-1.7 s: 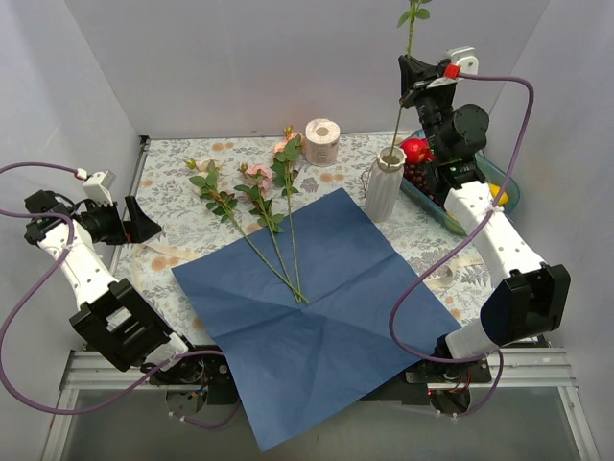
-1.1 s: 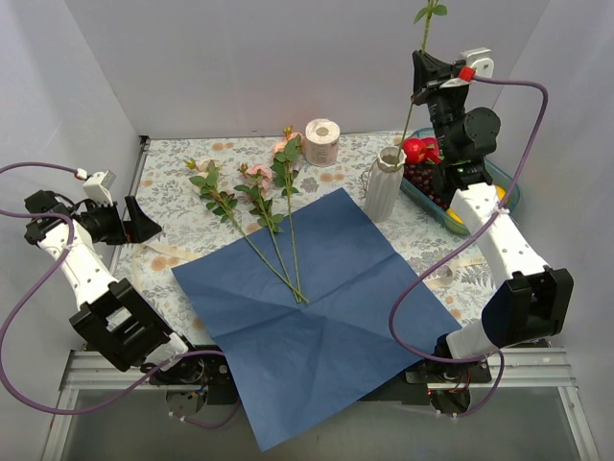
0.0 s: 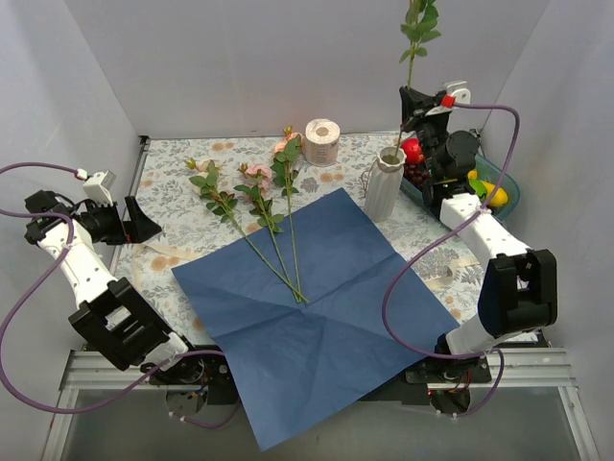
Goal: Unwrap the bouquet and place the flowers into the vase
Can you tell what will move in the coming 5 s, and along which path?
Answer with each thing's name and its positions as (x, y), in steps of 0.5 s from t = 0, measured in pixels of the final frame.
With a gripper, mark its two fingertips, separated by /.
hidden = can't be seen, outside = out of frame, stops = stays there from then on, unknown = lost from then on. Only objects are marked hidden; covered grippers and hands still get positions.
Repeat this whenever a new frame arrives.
white rose stem: (413, 53) (401, 69) (391, 73) (369, 78) (360, 80) stops
pink rose stem: (270, 223) (270, 223) (270, 223) (270, 223) (266, 222) (261, 220) (325, 144) (390, 66) (400, 66) (408, 69) (404, 94)
peach rose stem: (290, 200) (290, 200) (290, 200) (290, 200) (294, 198) (302, 195) stops
pale blush rose stem: (235, 223) (235, 223) (235, 223) (235, 223) (232, 226) (227, 231) stops
robot's left gripper: (133, 228)/(160, 227) (134, 228)/(160, 227) (135, 226)/(161, 225) (136, 228)/(161, 226) (136, 228)/(161, 226) (135, 227)/(161, 225) (152, 214)/(177, 213) (153, 214)/(176, 211) (156, 210)/(180, 207) (190, 215)/(215, 213) (199, 213)/(226, 212)
robot's right gripper: (405, 86)/(405, 86) (391, 119)/(417, 113) (324, 165)/(345, 148) (267, 221)/(279, 207) (268, 240)/(278, 229) (272, 231)/(272, 231) (277, 132)/(277, 132) (390, 81)/(390, 81) (409, 76)/(409, 76) (404, 88)/(404, 88) (387, 126)/(409, 122)

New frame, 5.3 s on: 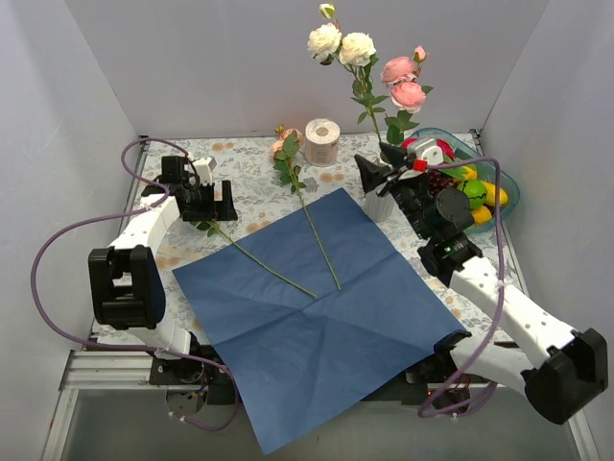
peach rose stem: (302, 195) (302, 195) (302, 195) (302, 195) (298, 193) (330, 130) (370, 62) (388, 53) (403, 48) (401, 57) (391, 76)
robot's left gripper: (208, 217)/(236, 216) (202, 225)/(232, 223) (197, 224)/(228, 224) (197, 225)/(227, 224) (192, 220)/(224, 220) (192, 221)/(224, 222) (192, 221)/(224, 222) (195, 223)/(227, 226) (197, 224)/(228, 227) (199, 219)/(229, 224) (201, 219)/(231, 223)
robot's right gripper: (357, 153)/(379, 142) (295, 203)/(311, 190) (290, 185)/(304, 177) (296, 207)/(305, 201) (299, 202)/(299, 202) (295, 106)/(295, 106) (372, 63)/(372, 63) (395, 50)/(395, 50) (406, 42)/(406, 42) (405, 61)/(405, 61) (395, 92)/(416, 88)

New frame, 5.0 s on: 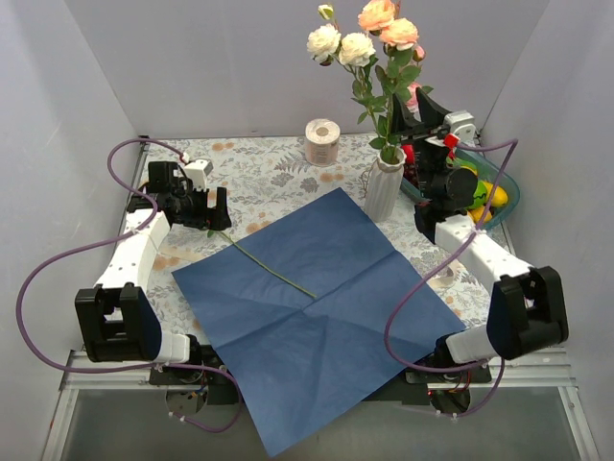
robot's left gripper: (201, 219)/(231, 223) (158, 197)/(188, 191) (141, 218)/(169, 209) (144, 225)/(173, 217) (144, 224)/(173, 217) (140, 225)/(169, 218) (138, 228)/(167, 221) stops
robot's right gripper: (395, 92)/(416, 87) (292, 179)/(317, 154) (231, 246)/(244, 222) (216, 238)/(228, 219) (226, 249)/(236, 234) (226, 234)/(226, 234) (224, 230)/(230, 222) (226, 240)/(233, 231) (212, 222)/(221, 212) (215, 243)/(224, 233) (220, 254)/(228, 245)

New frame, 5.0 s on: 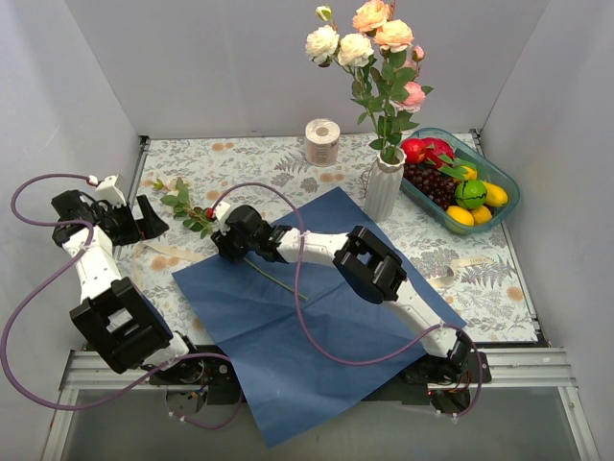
pale blush rose stem: (219, 234) (216, 237) (256, 127) (328, 47) (380, 52) (398, 53) (396, 69) (399, 66) (403, 55) (405, 48) (396, 57)
robot's right gripper: (220, 254)/(227, 245) (225, 245)/(225, 245) (254, 124)/(254, 124) (348, 38)/(348, 38) (378, 52)/(378, 52) (396, 55)/(396, 55) (395, 70)/(395, 70) (397, 63)/(397, 63) (400, 58)/(400, 58) (405, 43)/(405, 43) (394, 45)/(394, 45)

